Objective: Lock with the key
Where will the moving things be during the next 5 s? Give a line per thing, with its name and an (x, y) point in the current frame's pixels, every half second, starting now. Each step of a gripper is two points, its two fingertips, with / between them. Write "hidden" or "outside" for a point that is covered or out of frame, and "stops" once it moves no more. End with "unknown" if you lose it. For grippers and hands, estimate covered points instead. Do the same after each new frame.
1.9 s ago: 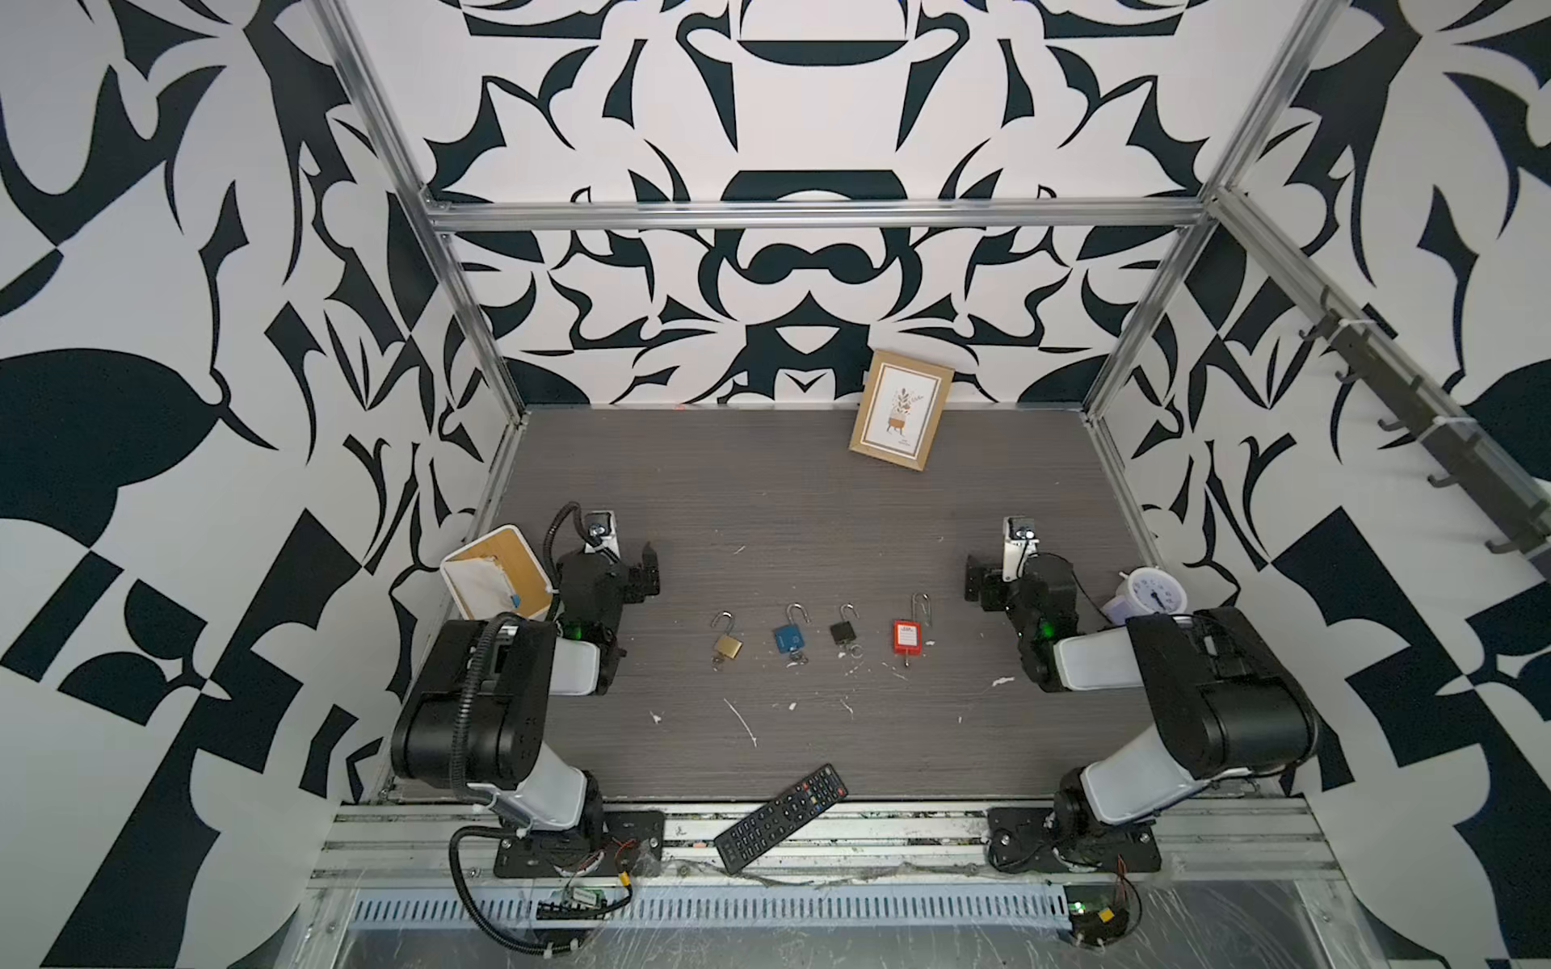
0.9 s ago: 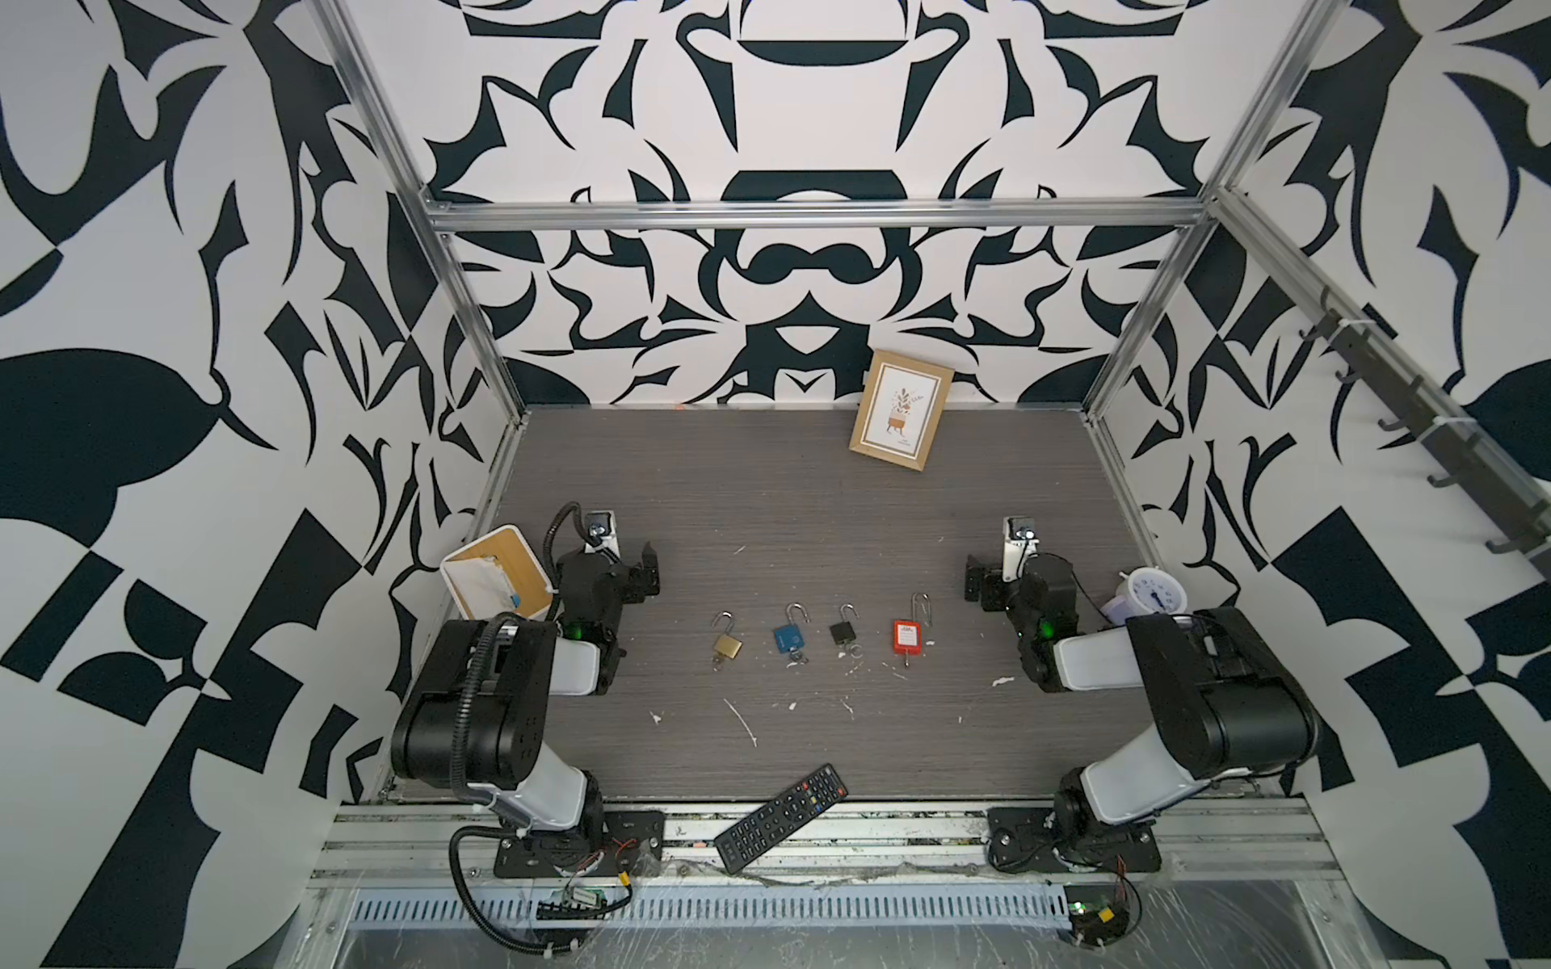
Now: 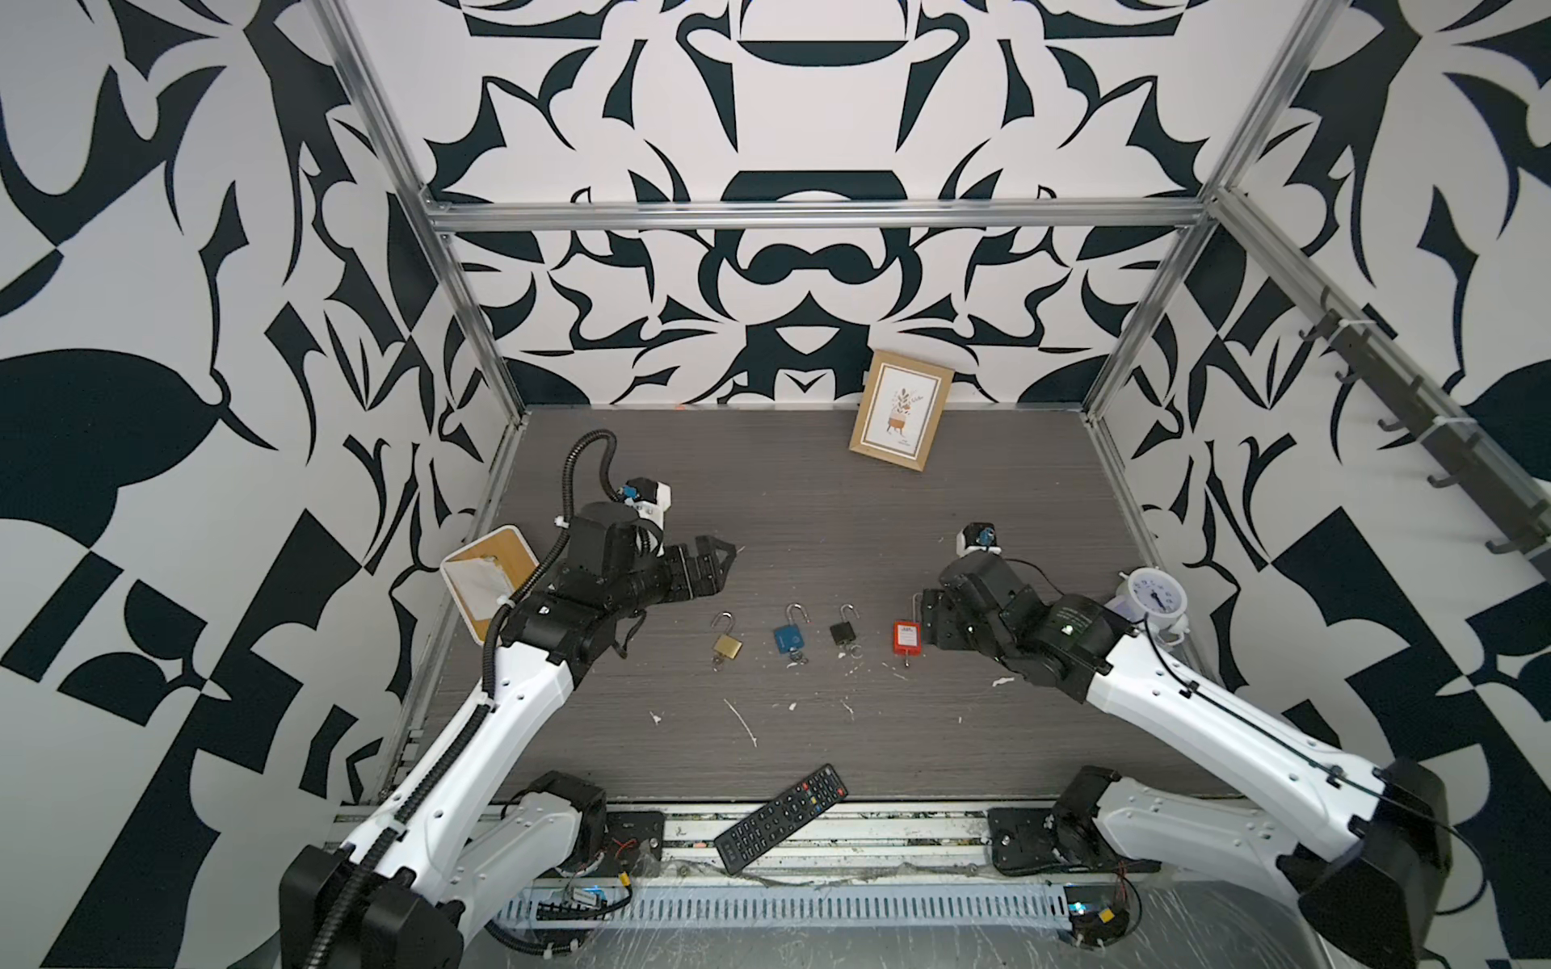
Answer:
red padlock: (909, 630) hidden hidden hidden hidden hidden hidden hidden hidden (862, 649) (857, 641)
robot's left gripper: (678, 558)/(733, 550) (688, 586)/(741, 576) (691, 588)/(744, 579) (692, 589)/(745, 581) (695, 595)/(748, 587) (699, 599)/(752, 590) (701, 602)/(752, 593) (701, 606)/(748, 597) (736, 576)/(779, 577) (791, 573)/(818, 589) (811, 596)/(831, 617)
robot's right gripper: (926, 606)/(979, 608) (903, 626)/(947, 628) (899, 636)/(935, 638) (890, 632)/(920, 633) (889, 630)/(916, 632) (889, 630)/(914, 631) (889, 632)/(914, 634) (903, 639)/(926, 637) (875, 626)/(894, 612) (859, 667)/(870, 651) (854, 658)/(863, 641)

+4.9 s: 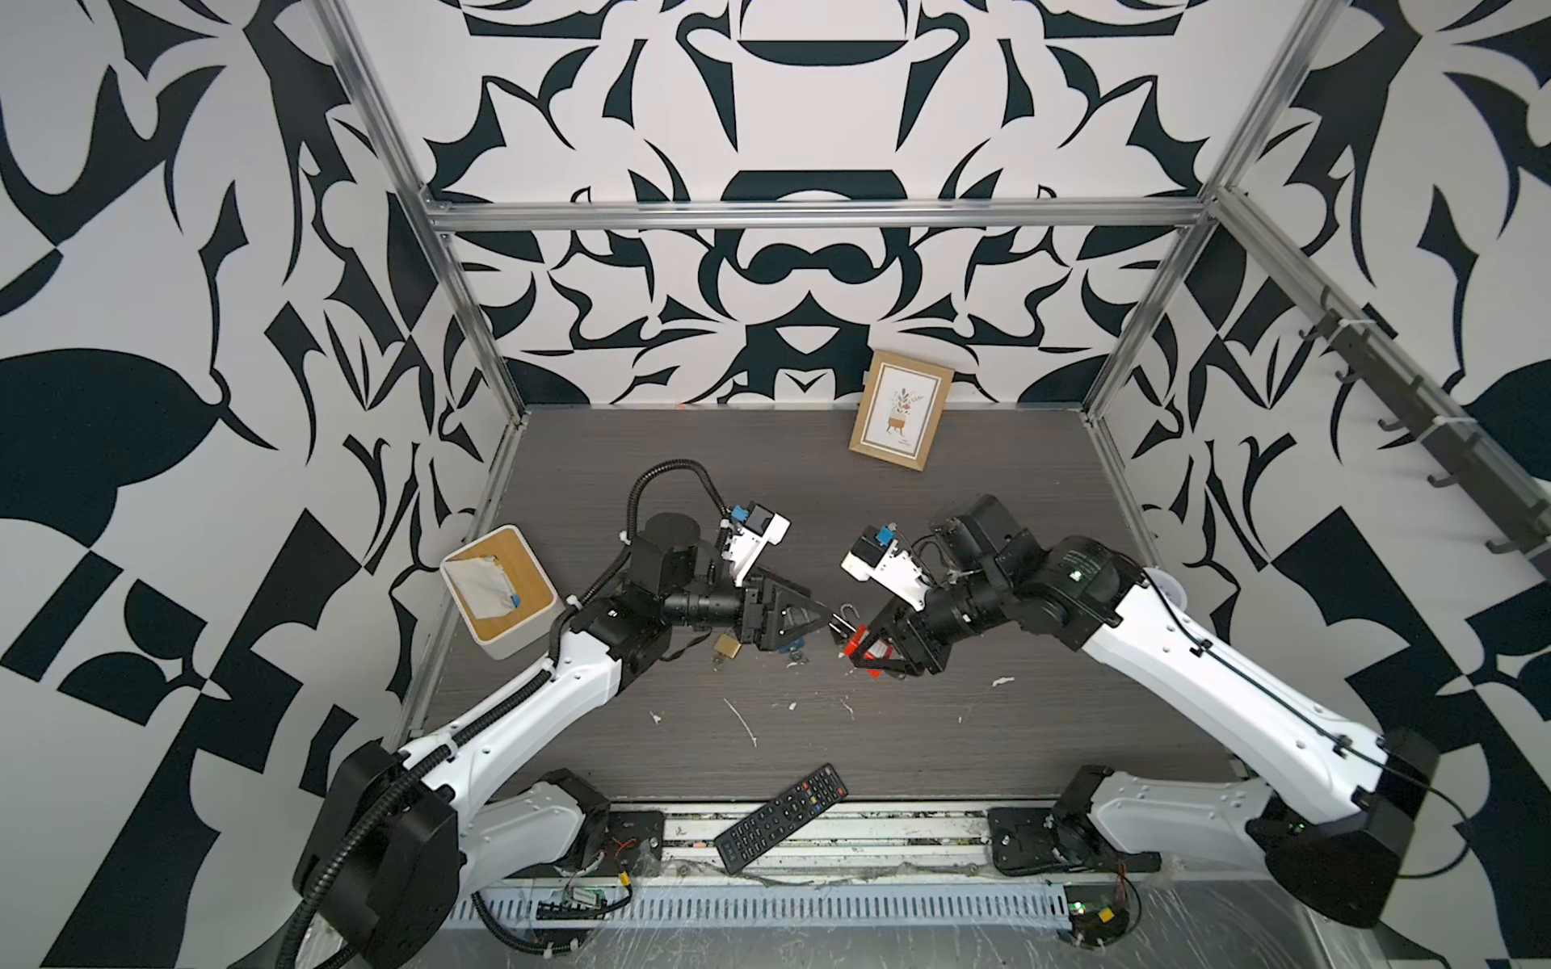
red padlock: (858, 642) (856, 637) (858, 624) (860, 610) (860, 615) (860, 615) (860, 608) (863, 603) (860, 608) (856, 604) (851, 599)
robot's left gripper: (810, 594)/(830, 616) (826, 594)/(839, 611) (835, 601)/(845, 617) (839, 609)/(850, 620) (842, 598)/(853, 606) (845, 598)/(851, 601) (848, 596)/(849, 596) (839, 584)/(853, 588) (845, 572)/(856, 574) stops
robot's right gripper: (854, 658)/(864, 641) (852, 655)/(862, 637) (855, 638)/(868, 621) (859, 632)/(873, 615) (859, 639)/(873, 622) (862, 635)/(876, 617) (860, 632)/(875, 613) stops

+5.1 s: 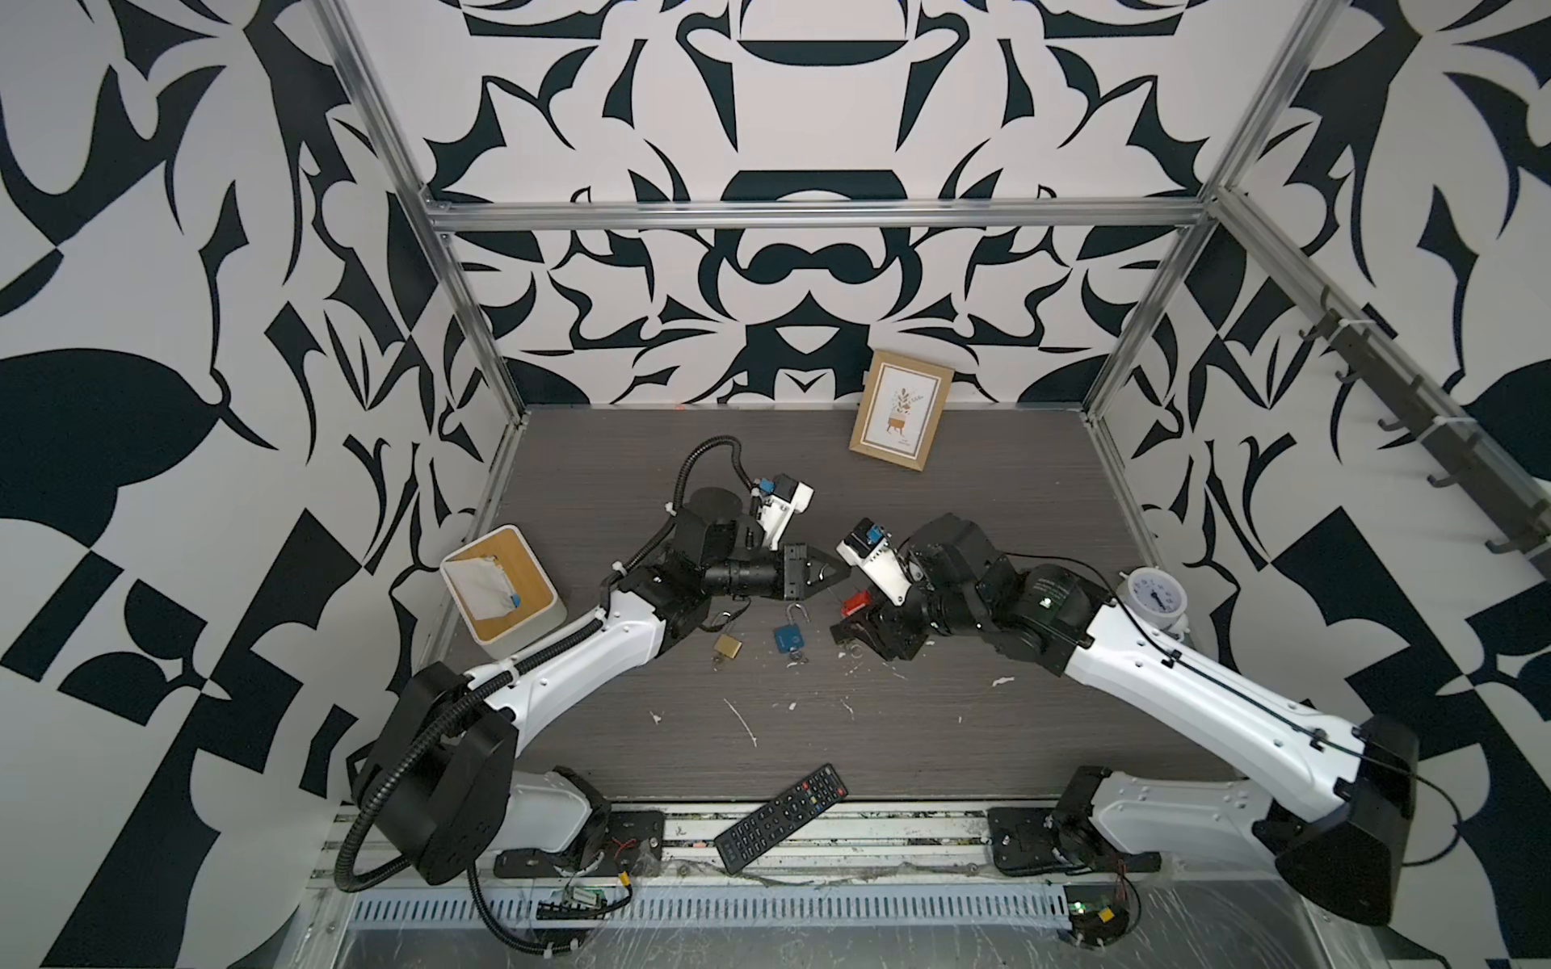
red padlock: (851, 598) (843, 566) (835, 534) stops
robot's left gripper: (847, 571)/(849, 571) (816, 544)/(818, 544) (804, 500)/(805, 499) (804, 504)/(806, 502) (808, 498)/(809, 496) (812, 499)/(812, 498) (818, 499)/(819, 497) (814, 510)/(816, 509) stops
robot's right gripper: (845, 623)/(870, 592) (886, 554)/(914, 537) (868, 563)/(888, 537) (855, 547)/(870, 515) (846, 548)/(856, 520) (846, 539)/(851, 520) (847, 535)/(850, 526) (848, 544)/(848, 537) stops

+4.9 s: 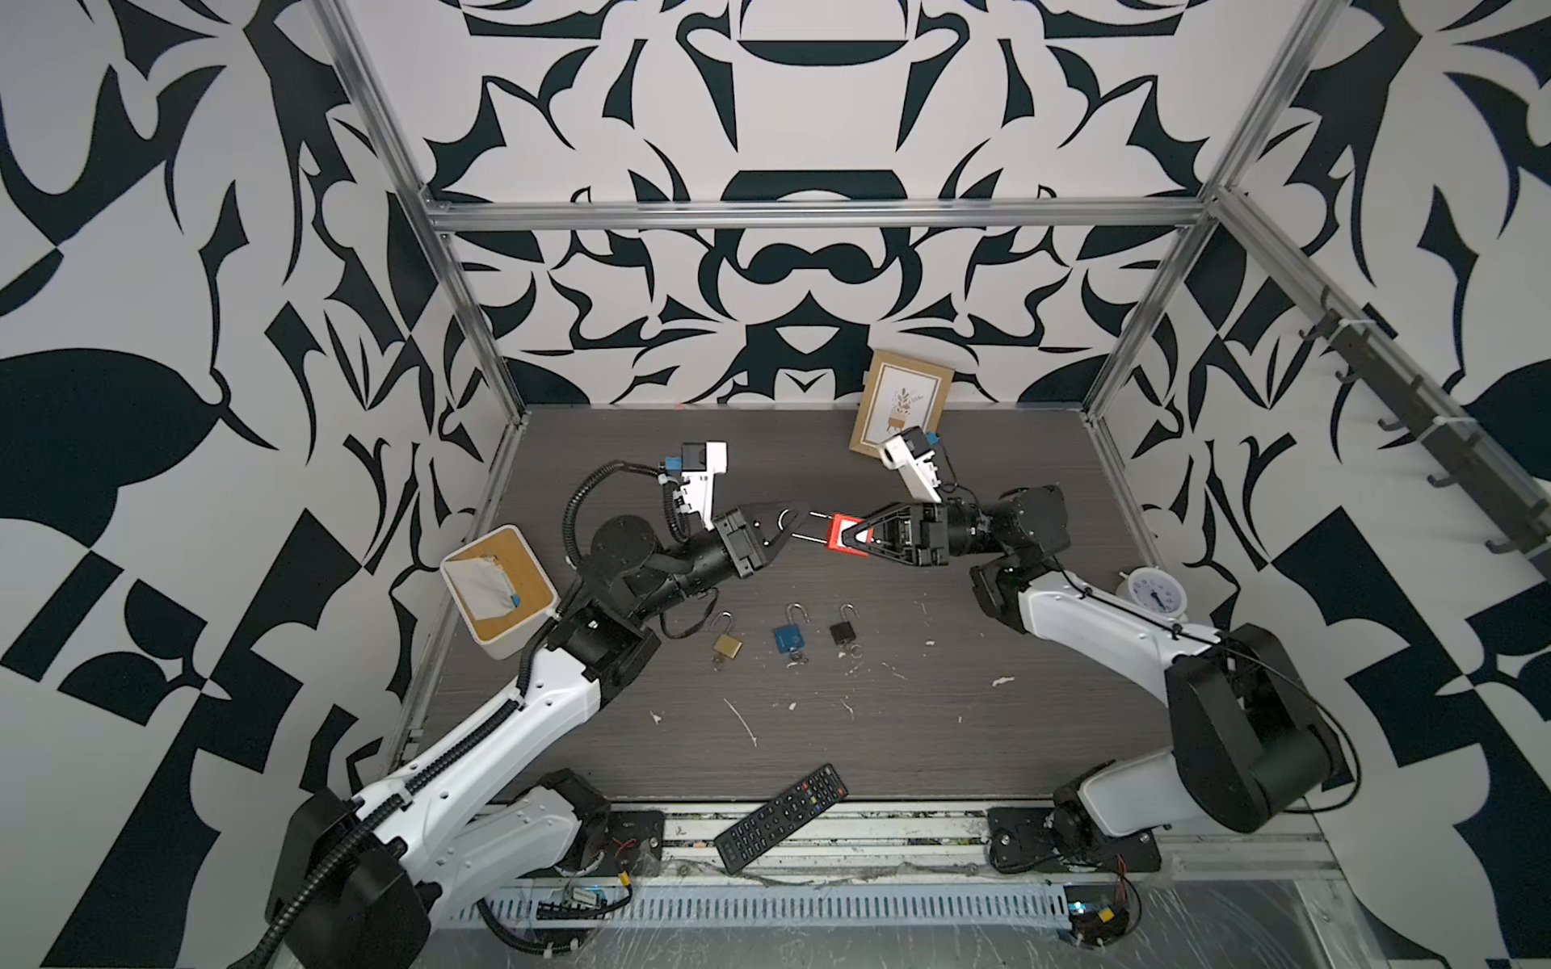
robot's left gripper: (811, 510)/(812, 510) (827, 510)/(827, 510) (828, 524)/(835, 520) (826, 535)/(832, 533) (828, 534)/(833, 533) (828, 535)/(833, 533) (819, 543)/(824, 540) (820, 537)/(825, 534) (823, 521)/(824, 516) stops
robot's right gripper: (841, 539)/(836, 537) (838, 539)/(835, 537) (826, 543)/(824, 541) (822, 551)/(820, 548) (822, 554)/(820, 552) (825, 556)/(822, 552) (854, 526)/(853, 519) (898, 515)/(895, 532) (909, 509)/(897, 530) (879, 524)/(868, 544) (863, 530)/(854, 547)

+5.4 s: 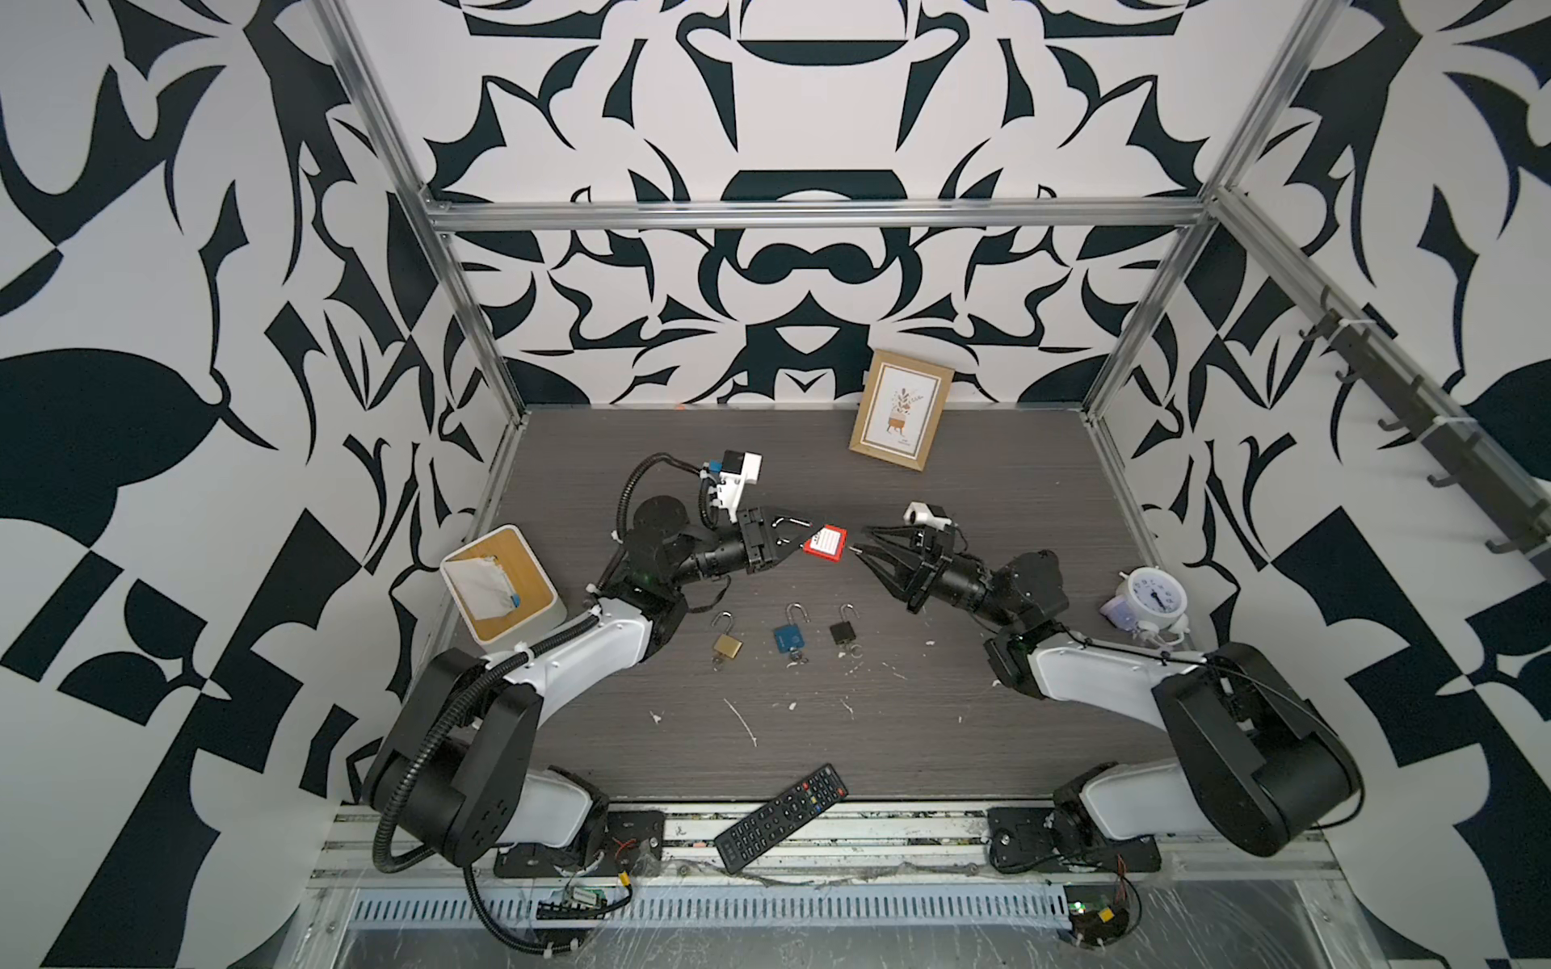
small silver key: (853, 550) (852, 547) (851, 547) (855, 553) (860, 560) (862, 565) (868, 570) (916, 588) (947, 611) (952, 628) (942, 635)
robot's right gripper: (862, 531)/(854, 547) (859, 537)/(851, 553) (854, 543)/(850, 550) (850, 553)/(850, 553) (864, 562)/(864, 562) (865, 570)/(865, 570) (885, 568)/(885, 568) (929, 596)/(929, 596) (952, 627)/(952, 627) (959, 637)/(959, 637) (953, 623)/(953, 623)

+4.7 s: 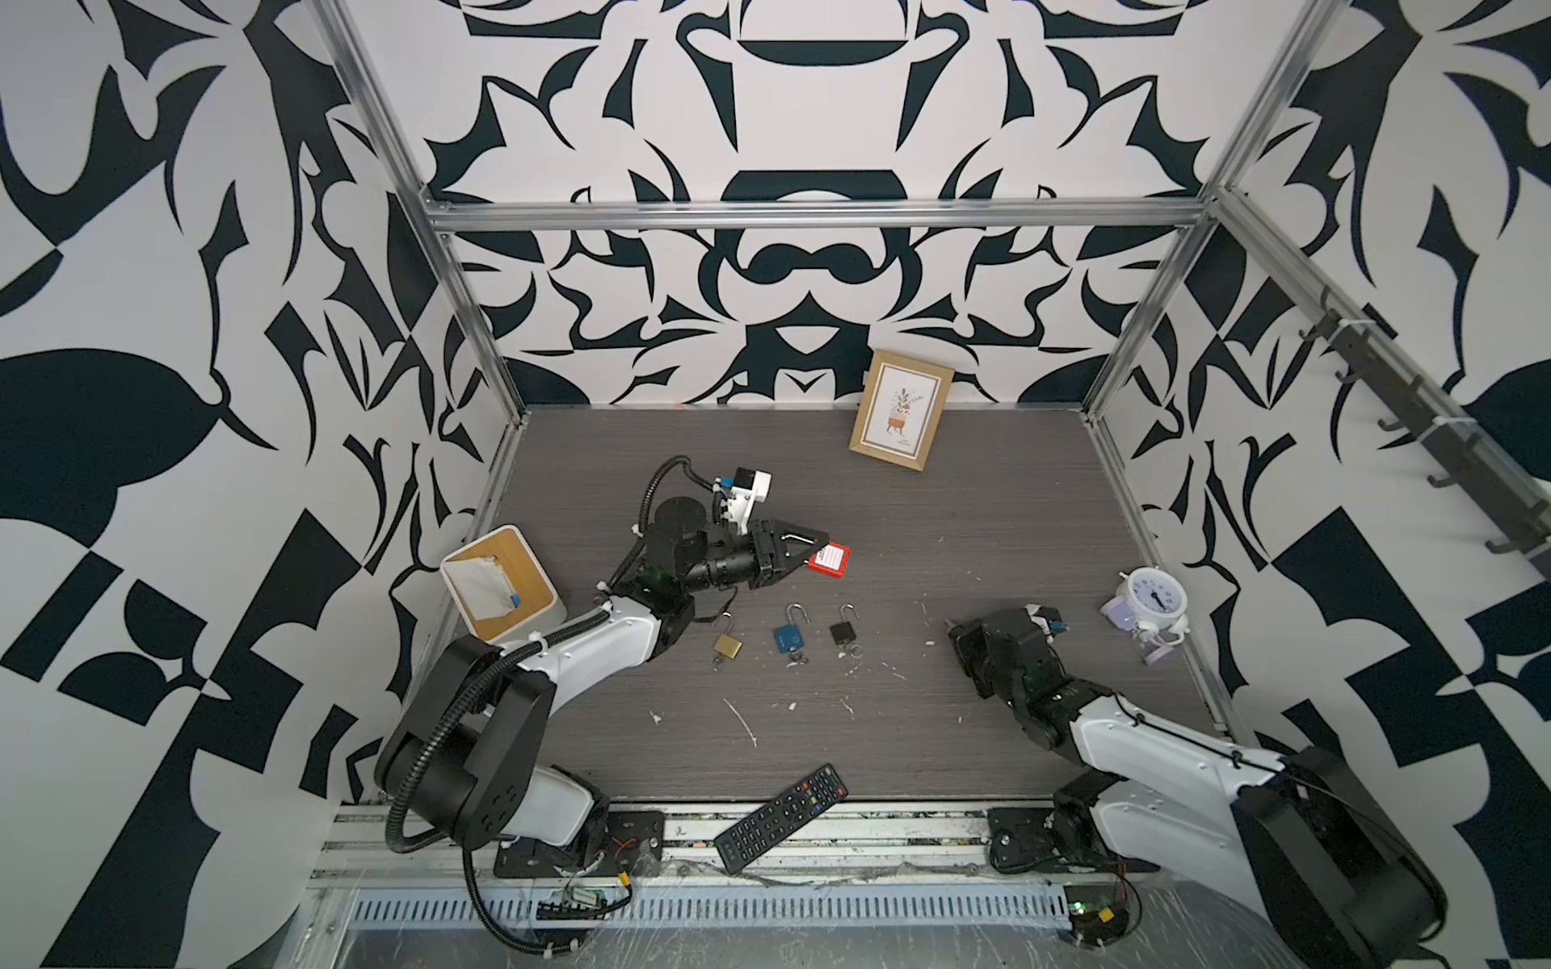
red padlock: (824, 557) (824, 557) (824, 566) (834, 578) (841, 603) (839, 603) (839, 606) (841, 606) (845, 606) hidden hidden
robot's left gripper: (824, 544)/(827, 539) (824, 543)/(828, 539) (824, 554)/(829, 550) (841, 574)/(847, 569) (847, 593)/(853, 589) (848, 594)/(855, 589) (850, 597)/(857, 592) (852, 596)/(859, 590) (838, 599)/(868, 579) (748, 556)/(791, 535) (742, 569)/(785, 551)
robot's right gripper: (957, 631)/(957, 631) (951, 624)/(955, 635) (954, 610)/(971, 631) (896, 598)/(932, 580) (849, 628)/(886, 589) (837, 622)/(866, 594) (829, 618)/(853, 594) (833, 623)/(854, 603) (837, 629)/(854, 614) (890, 615)/(912, 609) (906, 613)/(928, 609)

